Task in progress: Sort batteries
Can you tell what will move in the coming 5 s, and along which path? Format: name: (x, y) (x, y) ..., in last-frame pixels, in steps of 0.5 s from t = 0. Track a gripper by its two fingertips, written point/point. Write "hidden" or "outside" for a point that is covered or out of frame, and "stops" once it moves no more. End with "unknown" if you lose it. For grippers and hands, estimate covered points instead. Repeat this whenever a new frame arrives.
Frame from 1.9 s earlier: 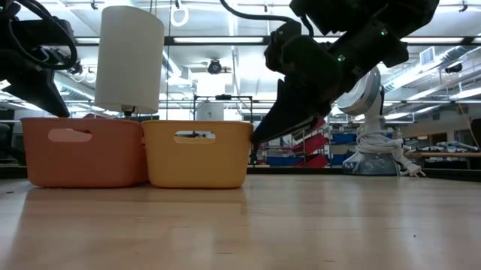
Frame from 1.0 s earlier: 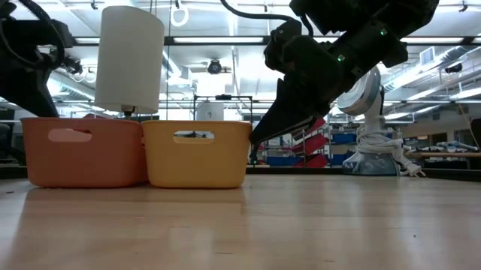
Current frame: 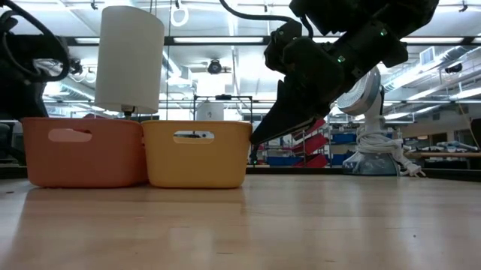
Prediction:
robot's left gripper: (50, 134)/(50, 134) (62, 128)/(62, 128) (56, 128)/(56, 128) (108, 17)/(108, 17) (159, 4)/(159, 4) (117, 15)/(117, 15) (112, 45)/(112, 45) (108, 54)/(108, 54) (109, 65)/(109, 65) (122, 78)/(121, 78) (121, 78)/(121, 78)
robot's right gripper: (253, 140)/(253, 140) (253, 140)/(253, 140) (265, 151)/(265, 151) (268, 58)/(268, 58) outside outside outside (377, 2)/(377, 2) (382, 44)/(382, 44) (380, 50)/(380, 50) (380, 50)/(380, 50)

